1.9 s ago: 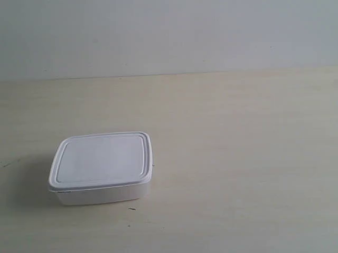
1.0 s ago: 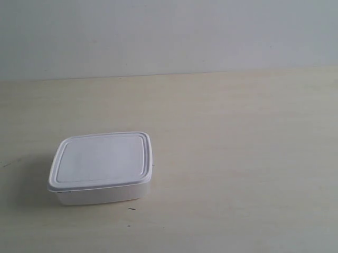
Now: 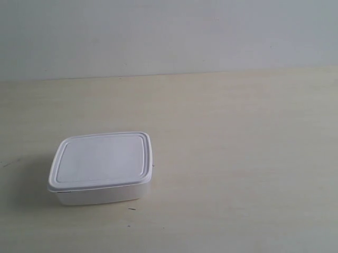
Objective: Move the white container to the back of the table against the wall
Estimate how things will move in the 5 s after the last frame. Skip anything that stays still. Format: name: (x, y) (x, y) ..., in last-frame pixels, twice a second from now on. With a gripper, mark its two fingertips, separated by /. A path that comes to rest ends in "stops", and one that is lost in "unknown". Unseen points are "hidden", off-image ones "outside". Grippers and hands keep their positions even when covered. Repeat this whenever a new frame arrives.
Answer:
white lidded container: (101, 168) (101, 168) (101, 168) (101, 168) (101, 168) (101, 168) (101, 168) (103, 161) (108, 148) (111, 132) (107, 122)
robot's left gripper: outside outside outside (22, 122)/(23, 121) (47, 177)/(48, 176) (90, 192)/(90, 192) (89, 206)/(89, 206) (90, 199)/(90, 199) (98, 179)/(98, 179) (107, 163)/(108, 163) (96, 150)/(97, 150)
robot's right gripper: outside outside (314, 68)/(315, 68) (198, 57)/(199, 57) (136, 159)/(137, 159) (128, 181)/(129, 181) (131, 197)/(131, 197) (129, 192)/(129, 192) (136, 178)/(137, 178) (129, 153)/(130, 153) (127, 145)/(128, 145)

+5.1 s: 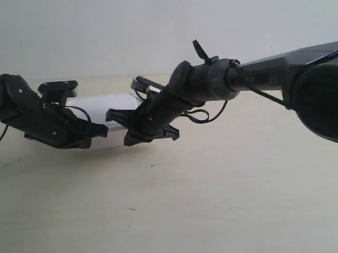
white lidded container: (106, 121) (108, 110) (109, 100) (109, 93) (109, 88) (110, 85) (109, 82) stops
robot's left gripper: (92, 145)/(93, 145) (97, 136)/(97, 136) (99, 127)/(99, 127) (101, 121)/(101, 121) (105, 114)/(106, 114) (107, 110)/(108, 110) (111, 102)/(112, 102) (112, 101)/(113, 101) (117, 99)/(118, 99) stops
robot's right gripper: (126, 142)/(126, 143) (129, 127)/(129, 127) (128, 116)/(128, 116) (128, 106)/(128, 106) (129, 111)/(129, 112) (147, 111)/(147, 111) (151, 107)/(151, 107) (171, 94)/(172, 94) (186, 111)/(187, 111) stops

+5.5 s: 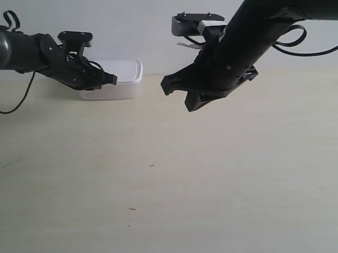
robot's left gripper: (103, 85)/(103, 85) (47, 24)/(48, 24) outside outside outside outside outside outside outside stops
robot's right gripper: (187, 108)/(188, 108) (211, 57)/(211, 56) (336, 38)/(336, 38) outside outside outside outside outside outside outside outside

